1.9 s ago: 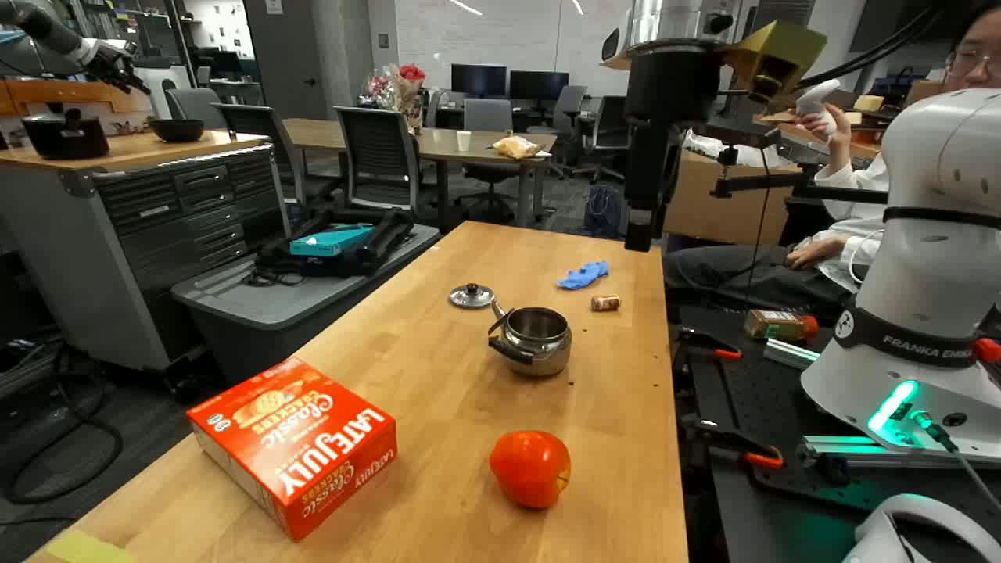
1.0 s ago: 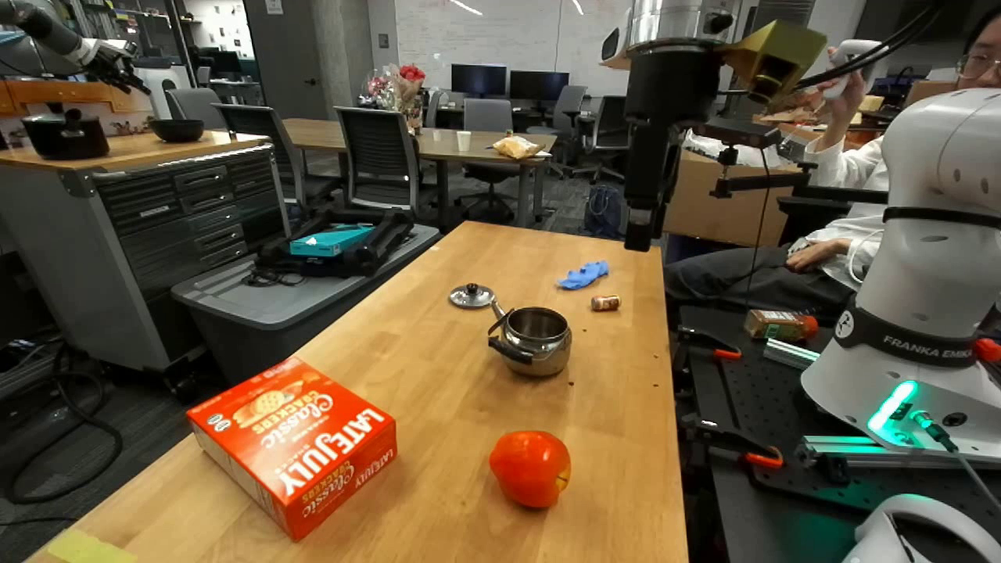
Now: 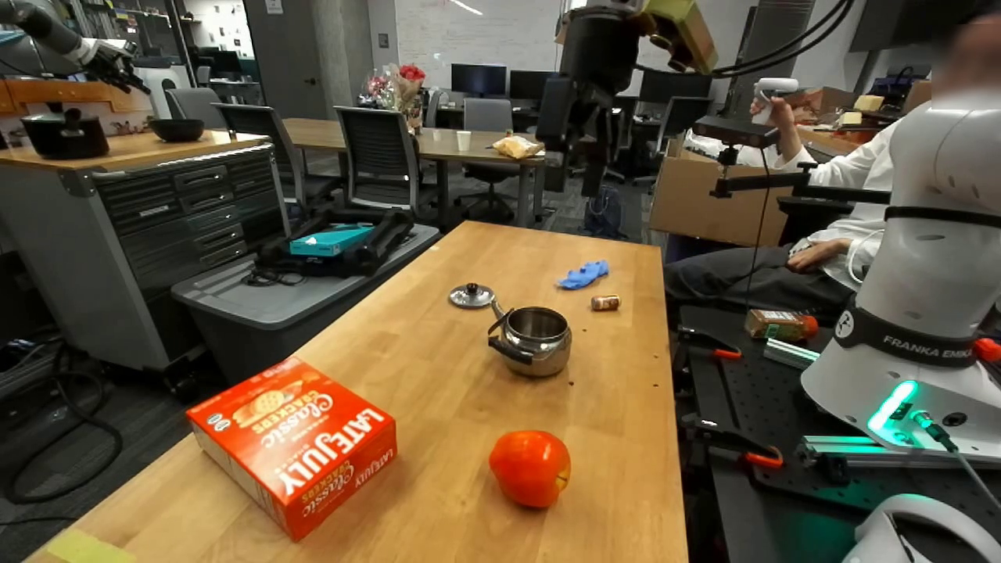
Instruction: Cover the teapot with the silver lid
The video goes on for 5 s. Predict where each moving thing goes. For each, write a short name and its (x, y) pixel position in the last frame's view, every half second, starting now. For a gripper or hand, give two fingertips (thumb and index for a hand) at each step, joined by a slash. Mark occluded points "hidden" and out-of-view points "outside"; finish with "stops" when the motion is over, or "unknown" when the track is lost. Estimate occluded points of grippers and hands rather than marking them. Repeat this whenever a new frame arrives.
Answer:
white VR controller: (771, 95) (759, 112) (751, 123) (744, 142) (744, 154) (745, 161) (744, 169) (741, 183) (739, 190) (739, 195) (740, 200)
hand on the left: (774, 100)/(754, 100) (762, 117)/(744, 116) (756, 130)/(739, 131) (748, 147)/(732, 149) (749, 160)/(734, 164) (752, 169)/(736, 174) (751, 176)/(736, 182) (747, 187)/(733, 192) (745, 193)/(732, 198) (746, 197)/(734, 202) (748, 200)/(735, 206)
gripper: (588, 196)/(555, 192) (535, 204)/(492, 200) (510, 209)/(462, 205) (505, 210)/(457, 209) (495, 221)/(448, 222) (498, 236)/(453, 238) (504, 238)/(460, 238) (509, 242)/(466, 242) (510, 260)/(468, 263) (505, 263)/(463, 266) (500, 264)/(458, 266)

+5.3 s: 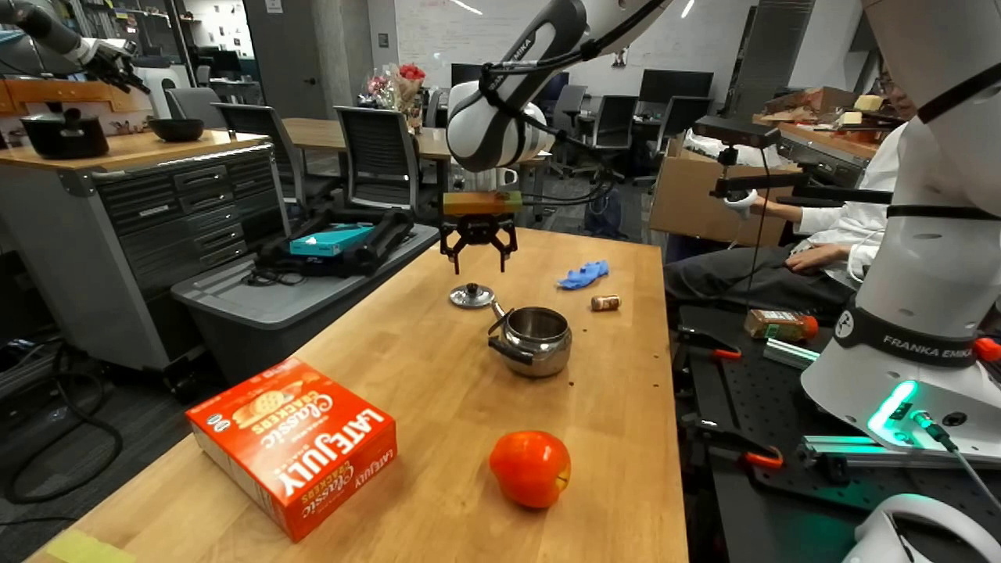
silver lid: (471, 296) (471, 296) (471, 296) (471, 295) (471, 294) (471, 293) (469, 281) (472, 268) (487, 283) (505, 296) (522, 299)
white VR controller: (740, 202) (739, 203) (737, 205) (737, 204) (744, 190) (752, 177) (765, 161) (780, 151) (795, 145) (806, 140) (813, 136)
hand on the left: (748, 202)/(735, 208) (746, 203)/(734, 209) (744, 204)/(732, 211) (744, 203)/(732, 210) (752, 192)/(738, 199) (760, 180)/(745, 187) (773, 166)/(757, 172) (787, 158)/(769, 164) (801, 152)/(781, 157) (811, 146)/(790, 151) (818, 142)/(796, 147)
gripper: (501, 271)/(460, 273) (502, 276)/(461, 279) (503, 279)/(462, 283) (502, 282)/(461, 285) (491, 288)/(469, 290) (484, 289)/(471, 290) (477, 274)/(464, 275) (481, 257)/(467, 258) (496, 273)/(483, 275) (513, 291)/(500, 294) (532, 288)/(519, 291)

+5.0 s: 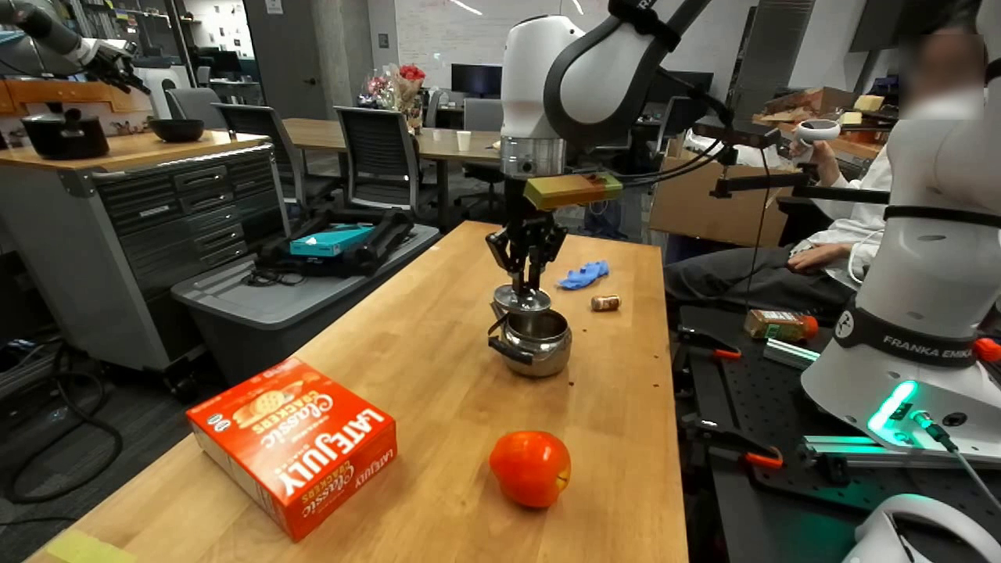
silver lid: (522, 299) (531, 309) (536, 317) (540, 319) (541, 322) (541, 323) (546, 326) (552, 328) stops
silver teapot: (532, 341) (532, 341) (533, 341) (537, 343) (538, 346) (539, 347) (543, 348) (548, 350) stops
white VR controller: (813, 136) (802, 152) (813, 155) (828, 156) (831, 155) (842, 147) (833, 144) (818, 141) (810, 148) (808, 155) (815, 147)
hand on the left: (818, 142)/(796, 147) (808, 160)/(787, 162) (820, 161)/(798, 164) (832, 161)/(809, 166) (835, 159)/(812, 164) (844, 150)/(821, 154) (835, 148)/(813, 151) (822, 147)/(800, 150) (815, 155)/(794, 158) (814, 161)/(794, 164) (821, 152)/(798, 155)
gripper: (532, 288)/(519, 291) (540, 297)/(528, 302) (545, 304)/(533, 310) (548, 306)/(537, 312) (549, 308)/(539, 316) (549, 310)/(539, 317) (554, 314)/(545, 321) (561, 316)/(552, 323) stops

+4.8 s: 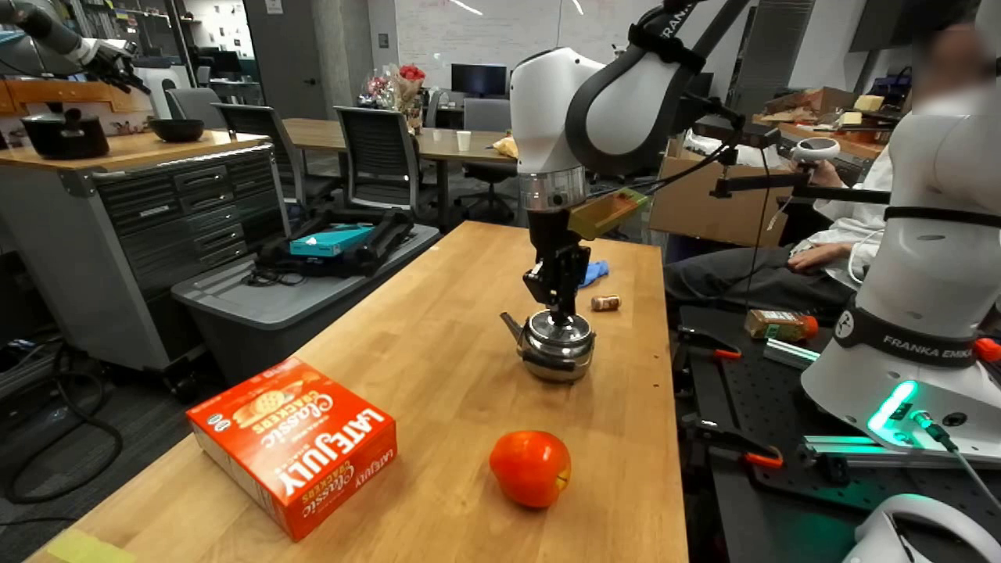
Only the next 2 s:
white VR controller: (813, 155) (818, 134) (820, 100) (817, 73) (827, 61)
hand on the left: (820, 161)/(798, 164) (823, 139)/(799, 142) (820, 100)/(793, 89) (816, 77)/(791, 62) (827, 66)/(804, 47)
gripper: (568, 314)/(558, 321) (572, 307)/(552, 322) (567, 276)/(536, 297) (554, 231)/(528, 246) (556, 199)/(542, 212)

